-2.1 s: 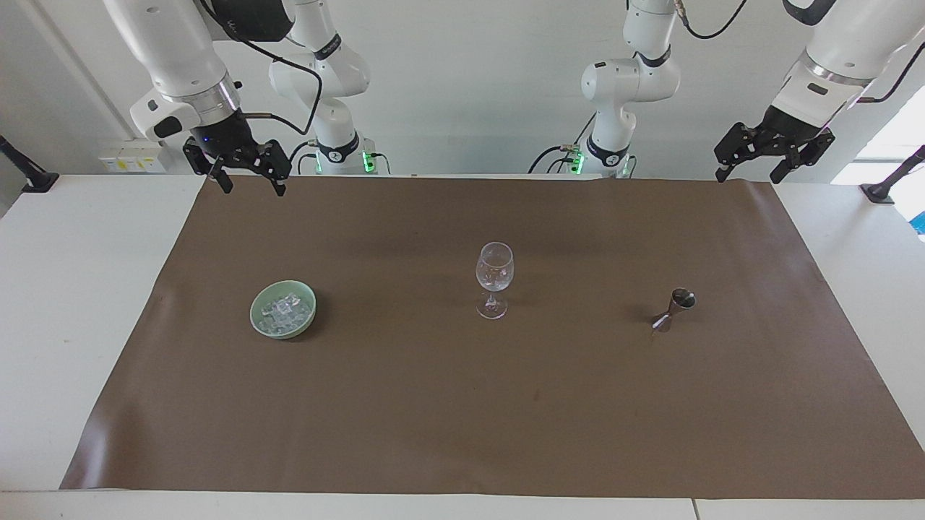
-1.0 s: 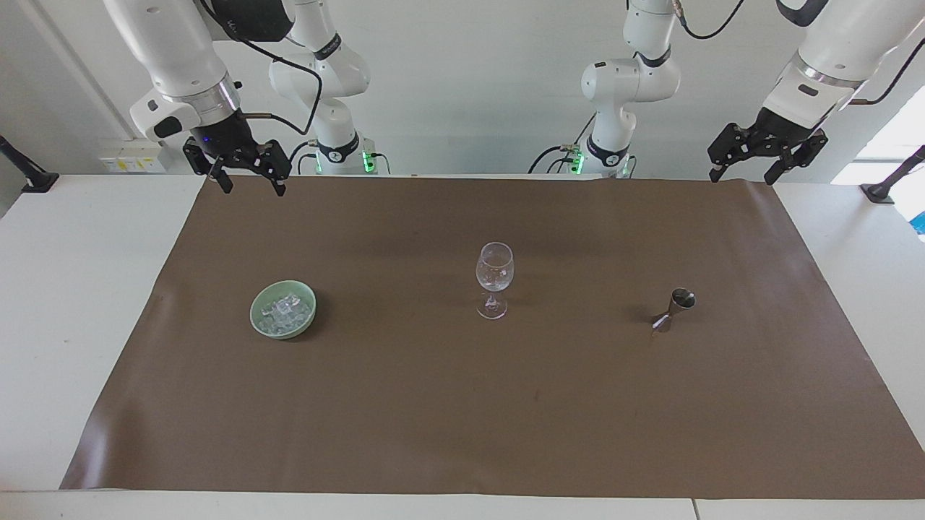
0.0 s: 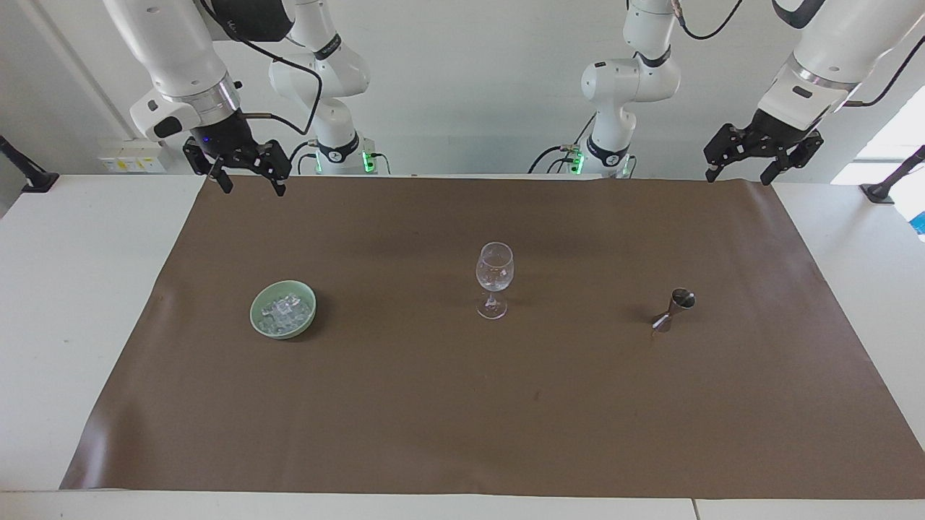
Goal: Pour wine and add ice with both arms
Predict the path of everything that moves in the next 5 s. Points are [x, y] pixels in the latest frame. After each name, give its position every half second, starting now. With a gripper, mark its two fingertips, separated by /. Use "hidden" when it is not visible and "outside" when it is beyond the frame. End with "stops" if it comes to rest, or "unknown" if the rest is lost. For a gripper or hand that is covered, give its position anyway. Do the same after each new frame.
robot's left gripper: [709, 178]/[761, 181] [710, 181]/[762, 184] [711, 183]/[763, 186] [709, 190]/[761, 193] [697, 192]/[747, 196] [697, 192]/[748, 195] [709, 201]/[761, 204] [705, 257]/[756, 260] [694, 286]/[742, 290] [697, 300]/[737, 300] [708, 306]/[737, 298]

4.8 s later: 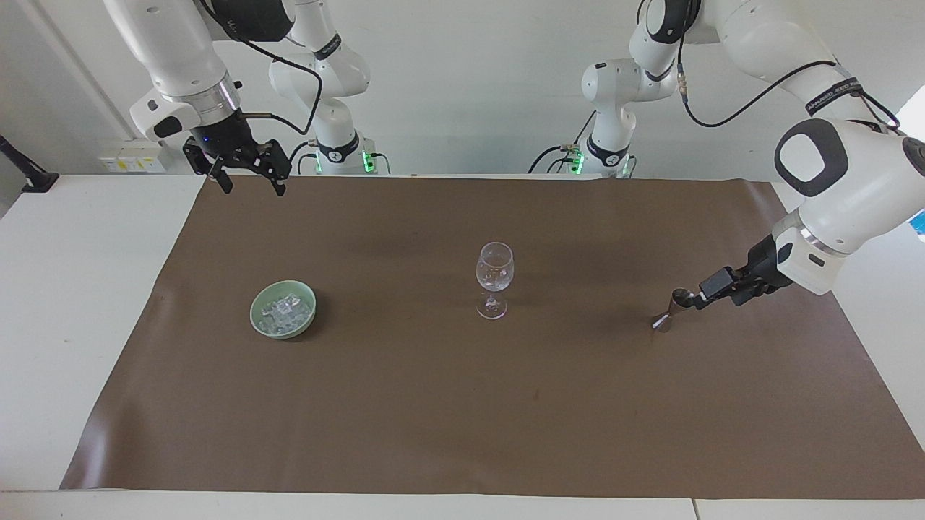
robot's left gripper: [702, 306]/[735, 301] [713, 307]/[734, 294] [721, 315]/[725, 292] [716, 317]/[712, 289] [714, 326]/[702, 294] [716, 326]/[699, 293] [711, 324]/[692, 291] [708, 324]/[685, 291] [693, 330]/[669, 297] [686, 330]/[661, 298] [682, 328]/[657, 297]

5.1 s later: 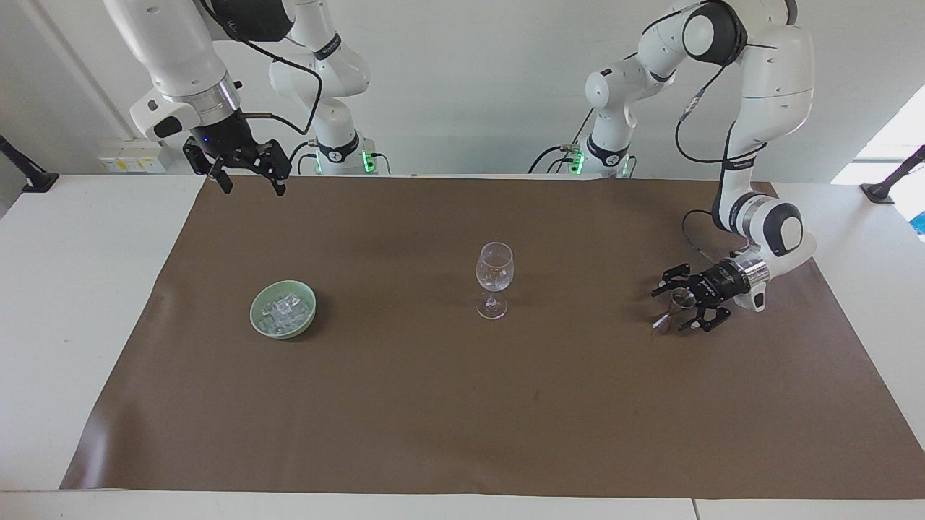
metal jigger: [672, 309] [672, 309] [672, 309] [672, 309] [674, 309] [681, 311] [685, 309] [679, 297] [665, 292] [641, 286] [619, 273]
robot's left gripper: [681, 329]/[656, 297] [679, 330]/[655, 300] [679, 330]/[654, 301] [680, 331]/[658, 307] [676, 328]/[665, 315] [682, 325]/[675, 318] [686, 318]/[679, 310] [672, 305]/[665, 297] [655, 305]/[648, 296] [638, 306]/[631, 297] [611, 290]/[603, 281]

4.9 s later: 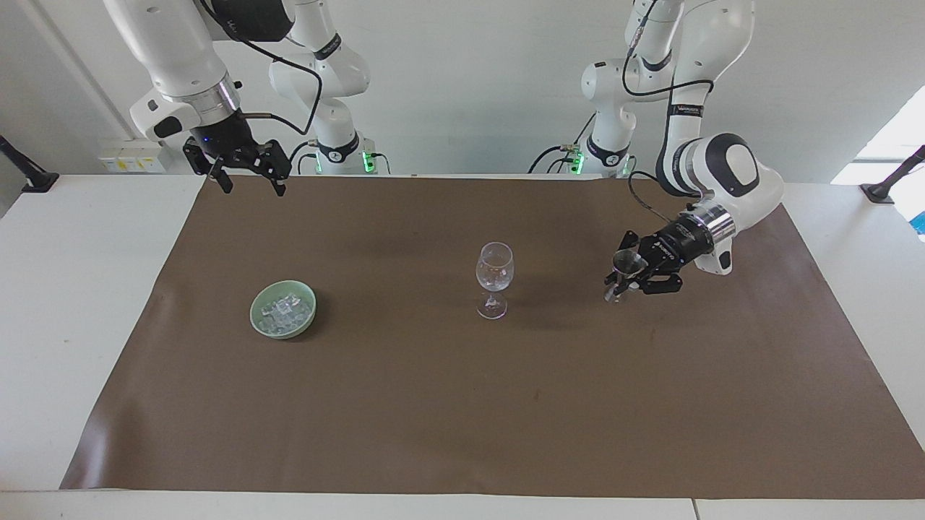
metal jigger: [623, 274] [602, 266] [550, 250] [545, 252] [540, 253] [534, 253] [532, 251] stops
robot's left gripper: [619, 293]/[611, 284] [581, 274]/[574, 266] [547, 266]/[540, 259] [541, 266]/[535, 260] [535, 267]/[530, 263] [534, 267]/[530, 264] [530, 266]/[527, 264] stops

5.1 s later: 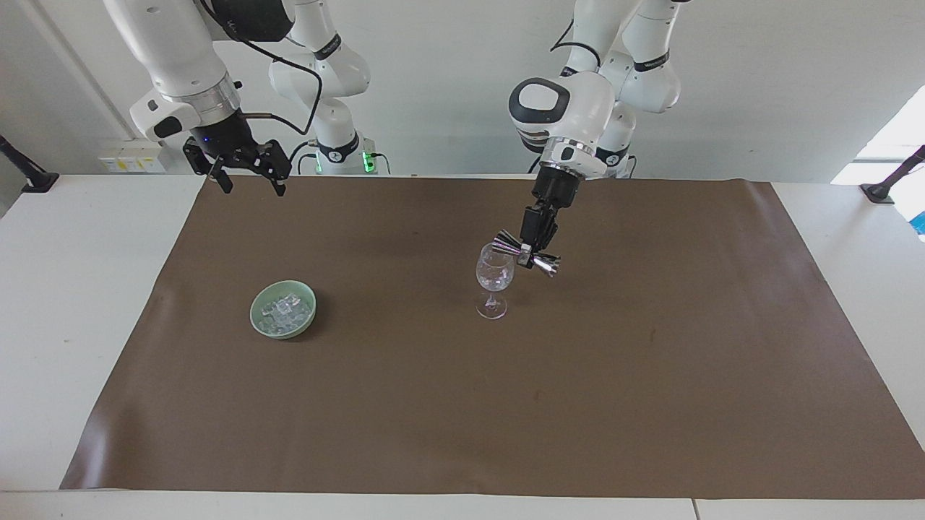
metal jigger: [525, 254] [523, 257] [524, 257] [532, 263] [545, 274] [545, 274] [556, 280] [592, 289] [612, 285] [642, 280] [663, 284]
robot's left gripper: [524, 266]/[527, 268] [520, 269]/[525, 271] [522, 269]/[527, 271] [528, 274]/[532, 276] [545, 287]/[545, 287] [546, 289]/[543, 287] [567, 300]/[562, 296] [589, 304]/[584, 299] [611, 303]/[605, 298] [637, 296]/[631, 289] [664, 299]/[657, 292]
robot's right gripper: [231, 190]/[280, 192] [231, 190]/[280, 192] [231, 190]/[280, 192] [231, 190]/[280, 192] [225, 190]/[273, 193] [210, 189]/[256, 194] stops

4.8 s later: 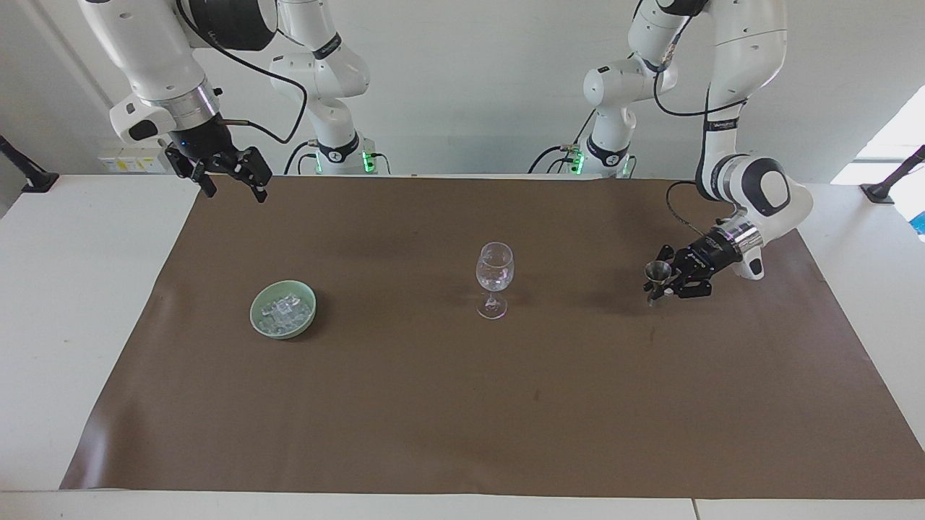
metal jigger: [656, 280] [671, 287] [671, 289] [672, 295] stops
robot's left gripper: [653, 298]/[647, 291] [668, 304]/[661, 297] [680, 313]/[672, 306] [674, 317]/[666, 310] [674, 318]/[663, 308] [684, 322]/[658, 298] [684, 317]/[654, 287] [678, 303]/[653, 272] [692, 301]/[670, 271] [713, 298]/[698, 269] [729, 281]/[727, 258]
robot's right gripper: [215, 194]/[261, 199] [215, 195]/[261, 199] [216, 195]/[262, 199] [216, 195]/[262, 199] [216, 195]/[262, 199] [216, 195]/[262, 199] [216, 195]/[262, 199] [216, 196]/[262, 200] [226, 217]/[271, 220] [237, 222]/[282, 224] [242, 235]/[287, 237]

